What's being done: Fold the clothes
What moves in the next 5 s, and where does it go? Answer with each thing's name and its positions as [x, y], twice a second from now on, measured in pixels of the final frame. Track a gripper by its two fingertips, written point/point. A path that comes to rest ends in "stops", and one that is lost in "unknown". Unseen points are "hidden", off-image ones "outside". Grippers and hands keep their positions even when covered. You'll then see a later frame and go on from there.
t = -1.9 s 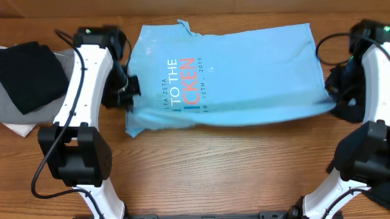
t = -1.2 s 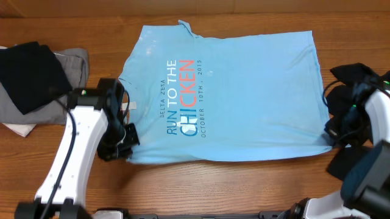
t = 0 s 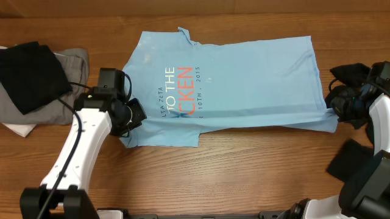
robot's left gripper: [138, 122]/[139, 122] [137, 116]/[137, 116] [134, 116]/[134, 116] [131, 115]/[131, 115] [136, 100]/[136, 100] [133, 98]/[133, 98] [131, 99]/[132, 99] [130, 99]/[130, 99] [119, 99]/[134, 86] [118, 132]/[137, 120] [120, 138]/[135, 129]
robot's right gripper: [338, 113]/[338, 113] [332, 105]/[332, 105] [328, 95]/[328, 95] [325, 93]/[325, 94] [318, 93]/[319, 94] [317, 92]/[320, 94] [313, 100]/[324, 109] [311, 116]/[314, 119] [312, 117]/[314, 120] [311, 119]/[314, 121] [310, 123]/[313, 125]

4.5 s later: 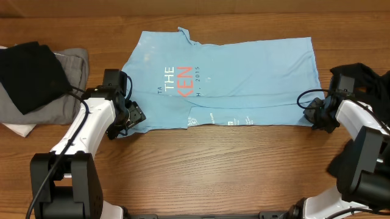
light blue printed T-shirt: [221, 83] [215, 91] [209, 98] [206, 103] stops
robot's left gripper: [118, 132]/[137, 120] [120, 138]/[135, 129] [113, 147]/[114, 146] [104, 147]/[110, 144] [145, 117]/[154, 117] [166, 125]/[176, 128] [169, 137]/[177, 140] [167, 138]/[174, 140] [169, 140]/[172, 141] [165, 129]/[165, 129] [157, 119]/[163, 120]
robot's right gripper: [311, 119]/[314, 121] [310, 123]/[313, 125] [310, 132]/[310, 132] stops

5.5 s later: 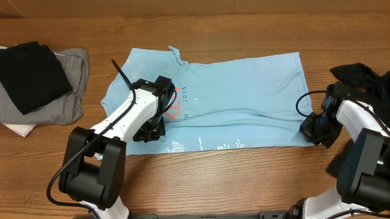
light blue printed T-shirt: [206, 103] [209, 107] [213, 110] [215, 113] stops
robot's left gripper: [138, 141]/[146, 140] [134, 143]/[140, 142] [132, 144]/[139, 142] [137, 84]/[160, 81] [130, 50]/[148, 45] [139, 56]/[155, 51] [137, 49]/[153, 45] [152, 54]/[152, 54] [146, 54]/[146, 54] [144, 62]/[144, 62] [144, 64]/[144, 64]
robot's right gripper: [308, 141]/[308, 141] [310, 159]/[310, 159] [317, 156]/[320, 158] [307, 125]/[323, 138] [304, 110]/[322, 124] [304, 110]/[322, 124] [304, 110]/[322, 124] [304, 105]/[324, 120] [306, 82]/[325, 94] [306, 64]/[322, 74] [310, 71]/[313, 73]

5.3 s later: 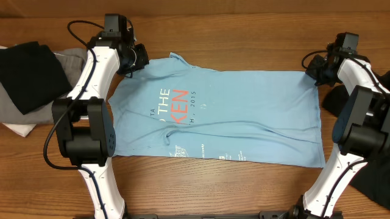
light blue printed T-shirt: [215, 114] [216, 115] [217, 126] [216, 133] [216, 135] [216, 135] [215, 136] [214, 136] [214, 136] [212, 136] [211, 134]
robot's left gripper: [144, 64]/[144, 64] [132, 60]/[132, 60] [130, 89]/[130, 89] [123, 109]/[124, 109] [125, 128]/[126, 128] [121, 142]/[121, 142] [119, 141]/[119, 141] [113, 142]/[120, 141] [113, 140]/[121, 139] [113, 140]/[121, 138] [114, 122]/[121, 120]
robot's right gripper: [313, 74]/[313, 74] [317, 77]/[317, 77] [330, 96]/[330, 96] [334, 116]/[334, 116] [333, 125]/[333, 125] [326, 139]/[326, 139] [331, 147]/[332, 147] [326, 147]/[337, 153] [307, 142]/[327, 154] [307, 150]/[308, 150] [318, 129]/[318, 129]

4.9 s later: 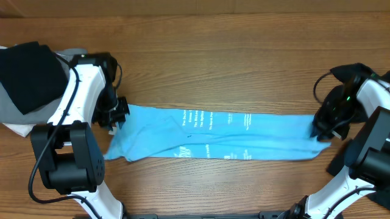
light blue printed T-shirt: [212, 134] [205, 132] [198, 131] [195, 131] stops
robot's left gripper: [114, 130]/[120, 128] [118, 117]/[125, 115] stops
robot's right gripper: [313, 138]/[313, 138] [300, 119]/[301, 120] [253, 125]/[253, 125] [235, 128]/[241, 128] [238, 126]/[243, 126] [224, 124]/[237, 124] [217, 127]/[233, 126] [217, 126]/[229, 125] [224, 129]/[224, 129] [221, 120]/[221, 120] [206, 127]/[216, 128]

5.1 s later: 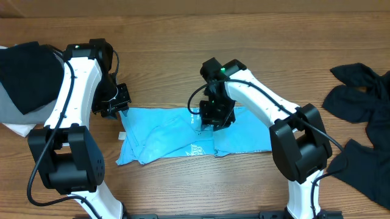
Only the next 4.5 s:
light blue printed T-shirt: [194, 131] [194, 131] [194, 131] [196, 132] [184, 130] [160, 127] [174, 128] [182, 129] stops
robot's left gripper: [118, 118]/[126, 115] [115, 120]/[129, 115] [115, 127]/[134, 122] [128, 134]/[150, 131] [133, 137]/[134, 137] [102, 114]/[102, 113] [161, 111]/[162, 111] [185, 123]/[186, 123] [168, 105]/[169, 105] [178, 111]/[181, 111]
robot's right gripper: [202, 129]/[213, 130] [218, 132]/[227, 132] [243, 105]/[273, 112] [250, 103]/[280, 110] [251, 103]/[281, 110] [251, 103]/[281, 110] [251, 104]/[281, 110] [251, 104]/[281, 111] [250, 108]/[279, 114] [249, 112]/[278, 119]

